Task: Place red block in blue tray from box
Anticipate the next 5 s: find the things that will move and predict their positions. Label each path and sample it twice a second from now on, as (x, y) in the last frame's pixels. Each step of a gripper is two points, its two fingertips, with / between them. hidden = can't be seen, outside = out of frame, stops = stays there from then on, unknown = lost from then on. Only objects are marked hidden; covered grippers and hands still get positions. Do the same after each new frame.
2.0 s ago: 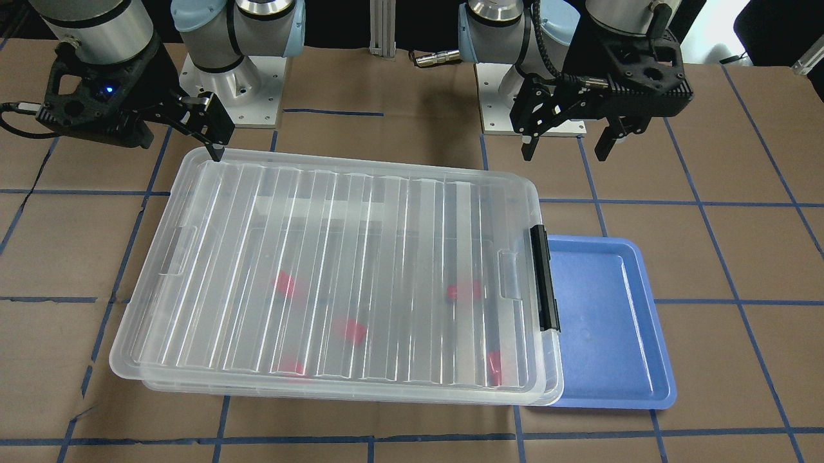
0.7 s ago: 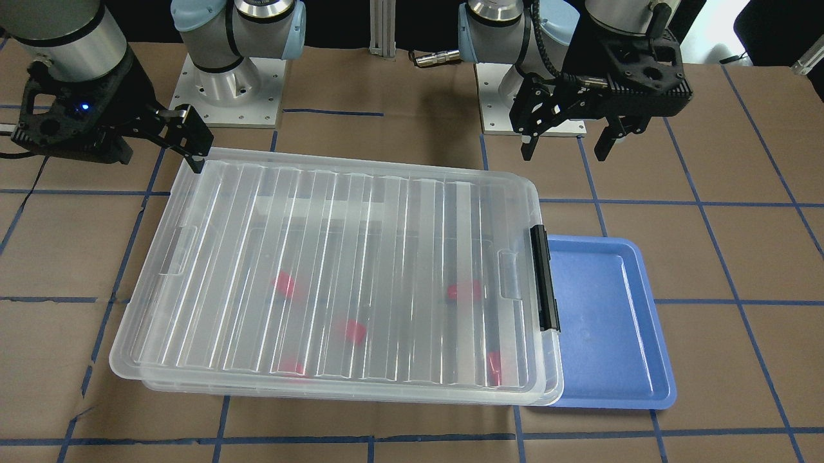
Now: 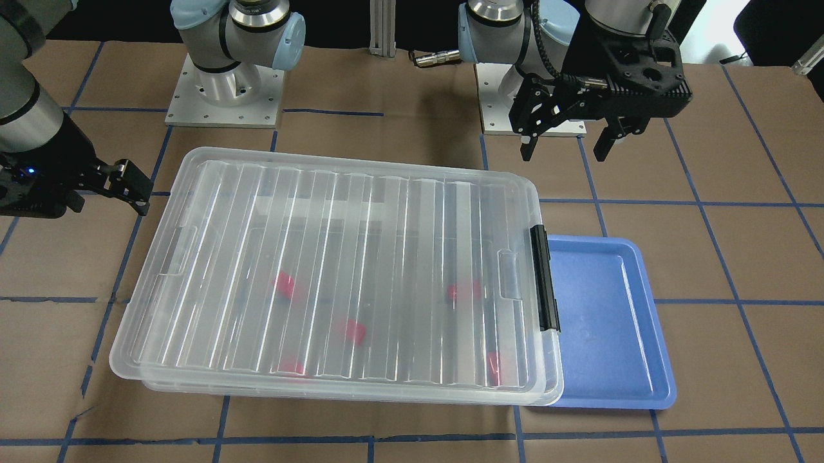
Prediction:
clear ribbed plastic lid: (345, 268) (345, 268) (345, 268) (345, 268) (339, 267) (320, 266) (301, 265) (281, 265) (262, 264) (244, 263) (231, 262)
robot's right gripper: (145, 208)/(84, 204) (154, 216)/(98, 210) (169, 219)/(114, 215) (175, 222)/(121, 219) (171, 222)/(116, 219) (155, 224)/(97, 222) (138, 222)/(79, 220) (118, 220)/(59, 216) (100, 219)/(40, 215) (80, 216)/(19, 211) (65, 216)/(2, 211)

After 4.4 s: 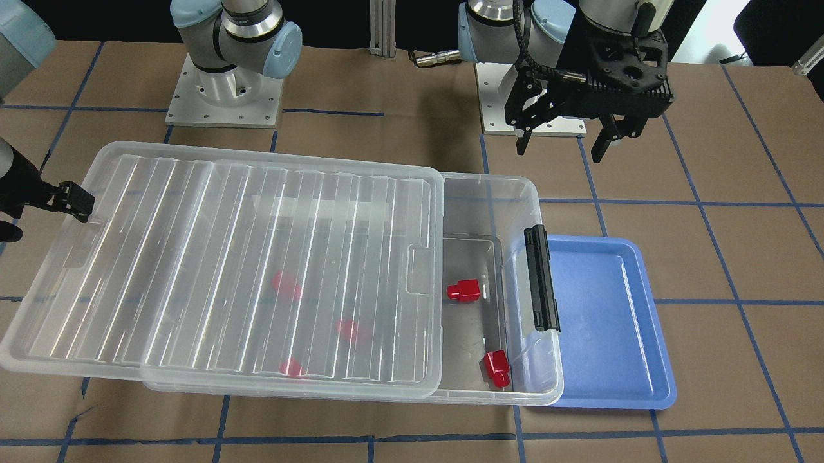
clear ribbed plastic lid: (247, 264) (235, 262) (222, 261) (213, 260) stops
robot's left gripper: (592, 158)/(524, 151) (591, 167)/(524, 145) (583, 174)/(525, 140) (571, 185)/(537, 138) (555, 206)/(537, 155) (523, 235)/(511, 182) (498, 273)/(489, 222) (485, 295)/(478, 249) (476, 311)/(472, 268) (470, 317)/(467, 279) (468, 308)/(467, 292)
robot's right gripper: (85, 217)/(23, 213) (68, 216)/(6, 211) (56, 218)/outside (44, 222)/outside (35, 219)/outside (42, 204)/outside (110, 183)/(49, 167) (185, 162)/(128, 144) (225, 153)/(166, 136) stops

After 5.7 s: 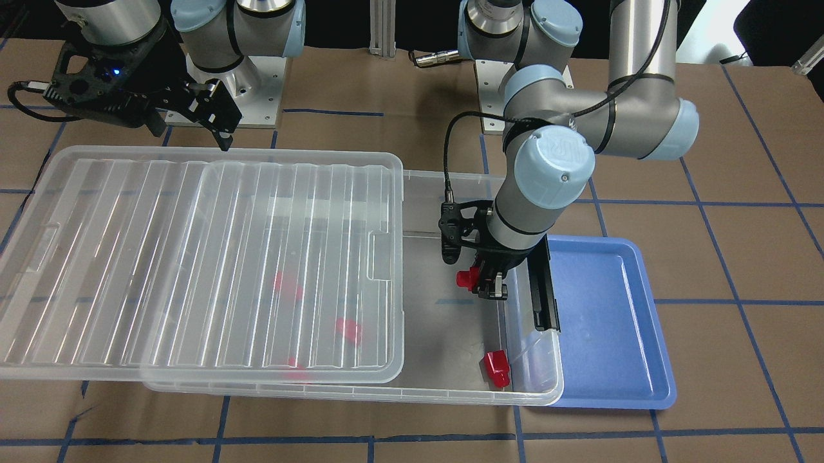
clear ribbed plastic lid: (207, 258) (207, 258) (207, 258) (207, 258) (207, 258) (207, 258) (208, 258) (209, 258) (210, 258) (218, 260) (226, 263)
red block: (472, 278) (535, 257) (616, 271) (602, 290) (590, 305) stops
robot's left gripper: (487, 276)/(485, 257) (542, 269)/(538, 249) (618, 283)/(613, 263) (606, 305)/(603, 288) (589, 314)/(587, 298) (595, 323)/(589, 292) (613, 299)/(603, 250) (626, 251)/(609, 195) (635, 225)/(595, 175) (603, 204)/(548, 171) (578, 169)/(514, 156)
robot's right gripper: (227, 147)/(166, 134) (225, 151)/(164, 138) (165, 160)/(100, 151) (61, 183)/outside (11, 183)/outside (9, 177)/outside (31, 177)/outside (37, 178)/outside (39, 180)/outside (46, 185)/outside (62, 188)/(16, 175)

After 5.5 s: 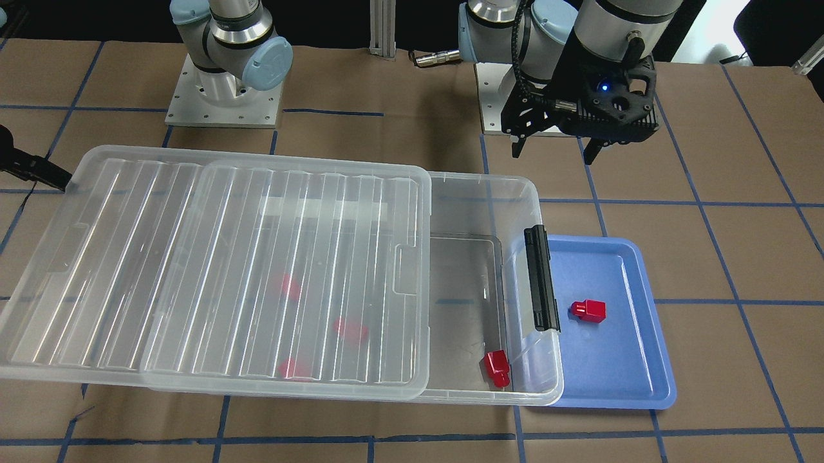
clear ribbed plastic lid: (234, 265) (249, 266) (264, 268) (281, 268) (298, 269) (312, 269) (325, 270) (337, 270) (342, 270) stops
robot's right gripper: (74, 190)/(31, 176) (83, 193)/(41, 179) (95, 195)/(53, 181) (110, 198)/(67, 185) (123, 201)/(80, 189) (135, 202)/(91, 192) (145, 202)/(100, 193) (158, 203)/(112, 194) (164, 204)/(119, 195) (154, 206)/(107, 197) (148, 199)/(92, 192)

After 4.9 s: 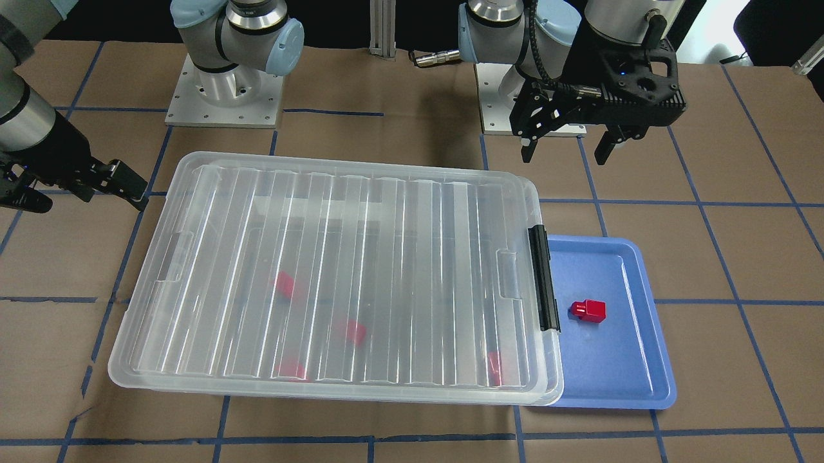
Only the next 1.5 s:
robot's right gripper: (144, 203)/(90, 195) (186, 181)/(125, 174) (220, 163)/(155, 156) (221, 156)/(155, 148)

